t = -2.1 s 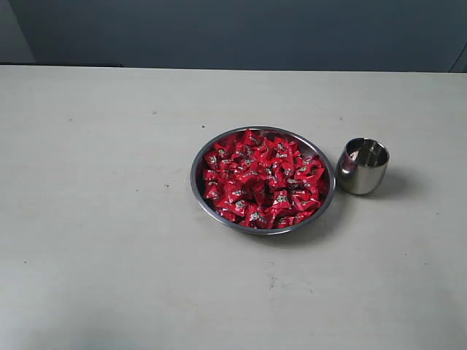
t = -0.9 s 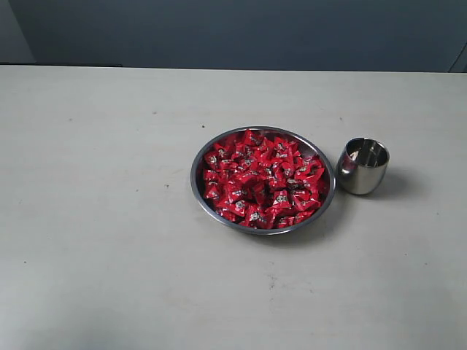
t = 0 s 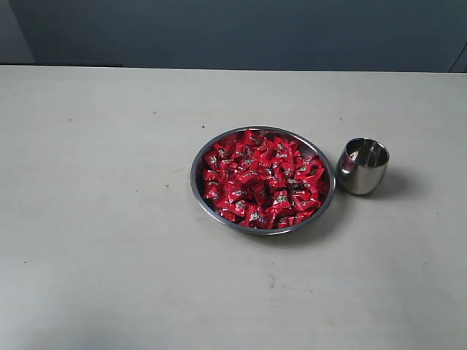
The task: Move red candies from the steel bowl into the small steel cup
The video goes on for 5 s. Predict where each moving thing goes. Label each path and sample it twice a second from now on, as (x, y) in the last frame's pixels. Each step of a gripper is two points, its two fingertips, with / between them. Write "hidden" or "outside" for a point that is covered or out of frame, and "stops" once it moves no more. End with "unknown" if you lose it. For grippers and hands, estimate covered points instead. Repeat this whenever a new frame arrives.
red wrapped candy: (281, 200) (281, 200) (281, 200) (281, 200) (280, 199) (276, 198) (310, 161) (355, 154) (358, 153) hidden hidden
robot's right gripper: outside outside (356, 178)/(358, 178) (276, 177)/(293, 174) (269, 198)/(285, 196) (276, 200)/(277, 200) (292, 163)/(293, 163) (357, 159)/(357, 159) (360, 152)/(361, 152) (332, 142)/(354, 141) (233, 156)/(257, 147)

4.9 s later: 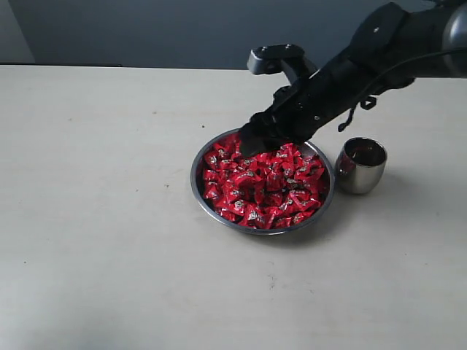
red wrapped candy: (247, 177) (247, 177) (292, 168) (336, 158) (363, 152) hidden hidden hidden hidden hidden hidden
red wrapped candy: (276, 180) (276, 180) (276, 180) (276, 180) (276, 180) (276, 180) (276, 180) (333, 143) hidden hidden hidden
robot's right gripper: (242, 153)/(265, 146) (232, 180)/(254, 173) (244, 159)/(252, 157) (351, 126)/(360, 126) (352, 145)/(378, 146) (293, 138)/(314, 136) (259, 172)/(278, 167) (314, 110)/(314, 110) (357, 151)/(362, 150) (316, 133)/(341, 133) (245, 177)/(268, 171)

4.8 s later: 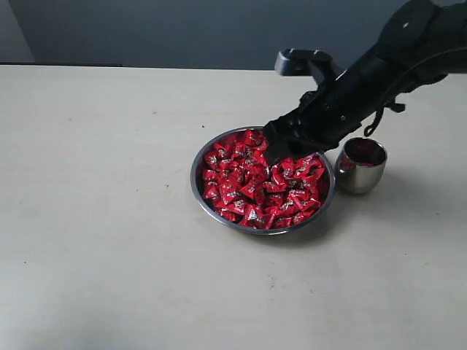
red wrapped candy: (252, 190) (252, 190) (281, 167) (342, 135) (370, 141) hidden hidden hidden hidden hidden hidden
robot's right gripper: (263, 161)/(287, 157) (241, 189)/(264, 183) (263, 158)/(263, 157) (358, 124)/(358, 124) (349, 138)/(372, 136) (274, 147)/(297, 144) (244, 164)/(265, 159) (250, 176)/(264, 173) (287, 120)/(288, 120) (274, 180)/(280, 178) (270, 182)/(286, 179)

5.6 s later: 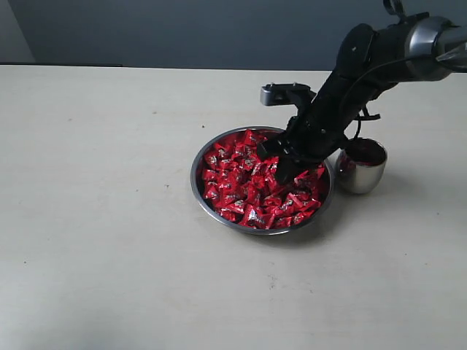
red wrapped candy: (277, 184) (322, 164) (368, 145) (368, 155) stops
red wrapped candy: (258, 181) (258, 181) (258, 181) (258, 181) (258, 181) (257, 183) (279, 161) (357, 140) (360, 156) stops
robot's right gripper: (277, 182)/(277, 182) (303, 149)/(303, 149) (376, 142)/(376, 142) (347, 139)/(365, 139) (270, 154)/(285, 152) (245, 175)/(260, 172) (271, 140)/(275, 140) (357, 141)/(361, 141) (349, 139)/(367, 140) (302, 134)/(319, 135) (243, 195)/(258, 189)

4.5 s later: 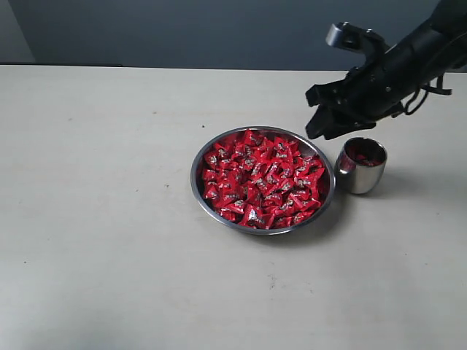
red wrapped candy: (254, 216) (254, 216) (262, 212) (301, 180) (340, 149) (355, 141) (354, 149) stops
red wrapped candy: (265, 187) (265, 187) hidden hidden (265, 187) (265, 187) (265, 187) (265, 187) (264, 187) (291, 176) (336, 157)
robot's right gripper: (302, 134)/(319, 135) (243, 195)/(258, 189) (241, 220)/(257, 213) (251, 196)/(251, 196) (333, 139)/(333, 139) (354, 137)/(354, 137) (346, 139)/(366, 139) (297, 124)/(314, 124) (246, 181)/(262, 174) (249, 185)/(264, 179) (274, 138)/(274, 138)

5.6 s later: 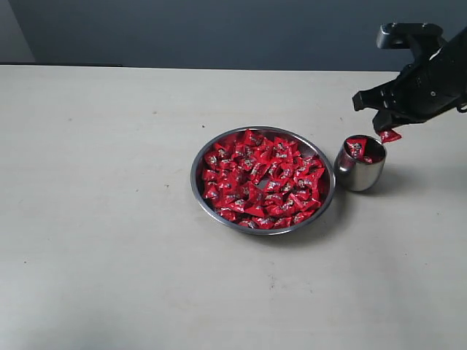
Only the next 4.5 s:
red wrapped candy: (390, 136) (376, 149) (375, 150) stops
red wrapped candy: (253, 195) (253, 195) (253, 195) (253, 195) (260, 189) (293, 163) (327, 136) (365, 127) (368, 148) (367, 154)
robot's right gripper: (374, 127)/(375, 127) (364, 139)/(365, 139) (352, 141)/(375, 140) (344, 107)/(371, 108) (260, 150)/(284, 146) (246, 199)/(268, 194) (270, 146)/(278, 144) (363, 129)/(372, 128) (363, 142)/(382, 140) (323, 131)/(343, 132)

